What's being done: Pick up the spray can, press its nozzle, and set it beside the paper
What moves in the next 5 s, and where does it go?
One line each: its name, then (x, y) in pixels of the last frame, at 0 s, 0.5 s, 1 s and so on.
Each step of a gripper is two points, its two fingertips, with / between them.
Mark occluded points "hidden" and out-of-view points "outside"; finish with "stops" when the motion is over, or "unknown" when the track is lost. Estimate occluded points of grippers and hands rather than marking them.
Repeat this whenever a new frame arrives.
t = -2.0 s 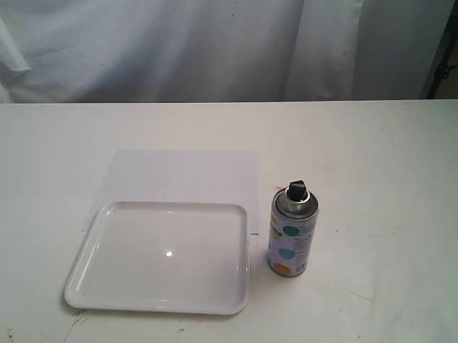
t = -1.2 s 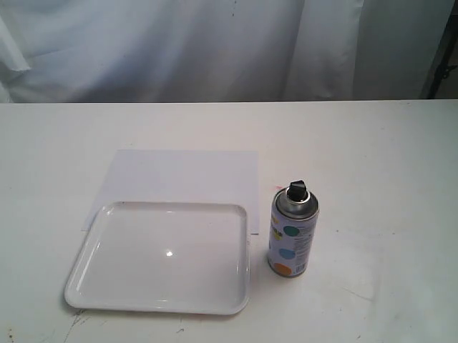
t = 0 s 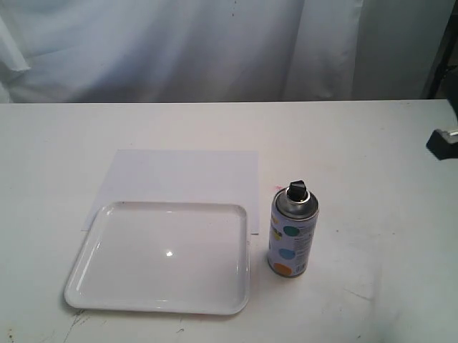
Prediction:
spray can with colored dots: (293, 232) (293, 232) (293, 232) (293, 232) (293, 232) (293, 232) (293, 232) (293, 231) (293, 230) (295, 220) (292, 194)
robot's right gripper: (454, 80)/(454, 80) (395, 174)/(395, 174) (378, 224)/(378, 224) (370, 227)/(370, 227) (339, 243)/(370, 222) (312, 235)/(346, 207) (292, 249)/(320, 217) (278, 240)/(302, 210) (271, 241)/(291, 213) (272, 232)/(290, 208) (267, 195)/(288, 170)

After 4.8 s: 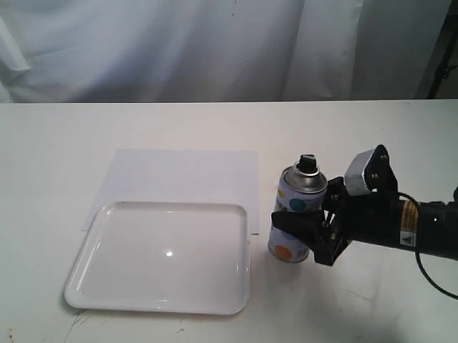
spray can with colored dots: (297, 212) (286, 168) (274, 125) (251, 111) (232, 107) (231, 113) (241, 125) (234, 140) (239, 145) stops
robot's right gripper: (274, 217)/(293, 193) (252, 174)/(274, 150) (246, 122)/(272, 104) (222, 125)/(241, 95) (215, 116)/(238, 88) (208, 105)/(231, 76) (228, 136)/(243, 103) (222, 157)/(229, 124) (240, 162)/(245, 131) (229, 166)/(236, 136) (229, 165)/(235, 134)

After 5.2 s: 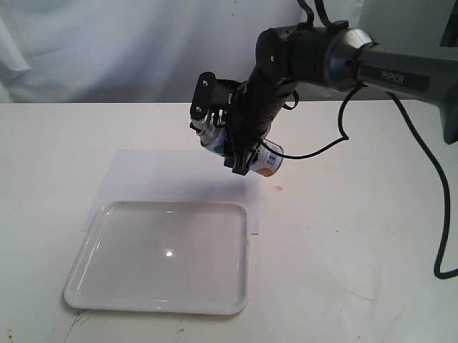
spray can with colored dots: (238, 146) (243, 144) (241, 143) (240, 149) (241, 156) (241, 159) (241, 159) (244, 158) (250, 155) (251, 156) (249, 159)
robot's left gripper: outside outside outside (11, 70)/(11, 70) (91, 82)/(91, 82) (116, 103)/(116, 103) (120, 89)/(120, 89) (161, 127)/(161, 127) (178, 144)/(178, 144) (192, 146)/(192, 146) (193, 151)/(193, 151)
robot's right gripper: (229, 165)/(235, 135) (235, 164)/(239, 133) (234, 161)/(239, 130) (235, 174)/(239, 144) (238, 178)/(239, 148) (237, 180)/(238, 150) (237, 180)/(237, 150) (237, 180)/(238, 149) (245, 177)/(245, 146) (248, 181)/(249, 151) (244, 183)/(246, 153)

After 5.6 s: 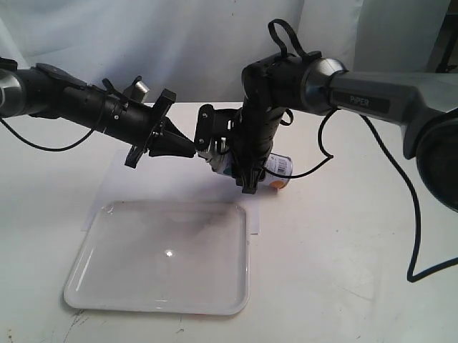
spray can with colored dots: (247, 164) (248, 166) (248, 167) (249, 165) (254, 148) (259, 131) (243, 113) (227, 94) (220, 88) (218, 86) (218, 84)
robot's left gripper: (197, 152)/(197, 152) (204, 155)/(204, 155) (204, 156)/(204, 156) (203, 158)/(203, 158) (195, 154)/(195, 154) (118, 117)/(118, 117) outside outside outside outside outside
robot's right gripper: (242, 184)/(244, 154) (243, 186)/(245, 156) (241, 188)/(243, 158) (241, 188)/(242, 158) (240, 185)/(242, 155) (242, 146)/(260, 123) (214, 107)/(239, 95) (204, 102)/(227, 92) (195, 97)/(218, 87) (194, 96)/(217, 86) (194, 93)/(217, 83)

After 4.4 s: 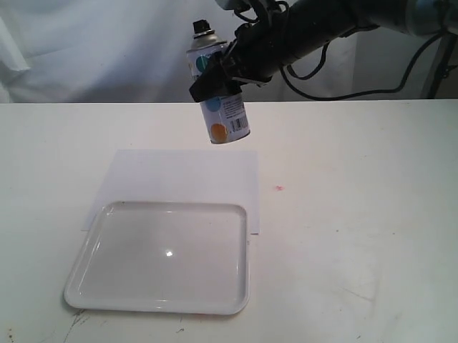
spray can with colored dots: (218, 86) (218, 84) (218, 84) (216, 83) (204, 98) (187, 140) (177, 188) (156, 203) (156, 202) (156, 204) (157, 207)
robot's right gripper: (194, 95)/(217, 86) (194, 93)/(218, 83) (194, 93)/(217, 82) (194, 93)/(217, 82) (176, 102)/(195, 89) (177, 152)/(189, 129) (161, 198)/(169, 173) (136, 207)/(147, 181) (138, 213)/(150, 188) (131, 217)/(148, 182) (116, 169)/(136, 128)

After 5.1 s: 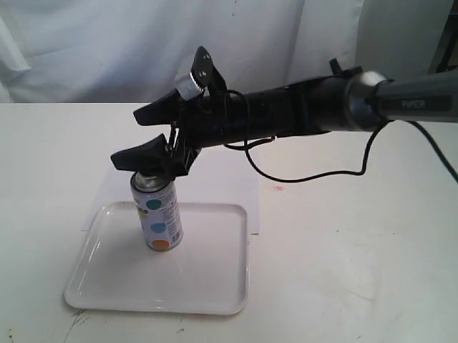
robot's right gripper: (114, 159)/(135, 117) (154, 107)/(155, 105) (238, 89)/(238, 89) (292, 64)/(292, 64) (324, 25)/(324, 25) outside outside outside outside outside outside

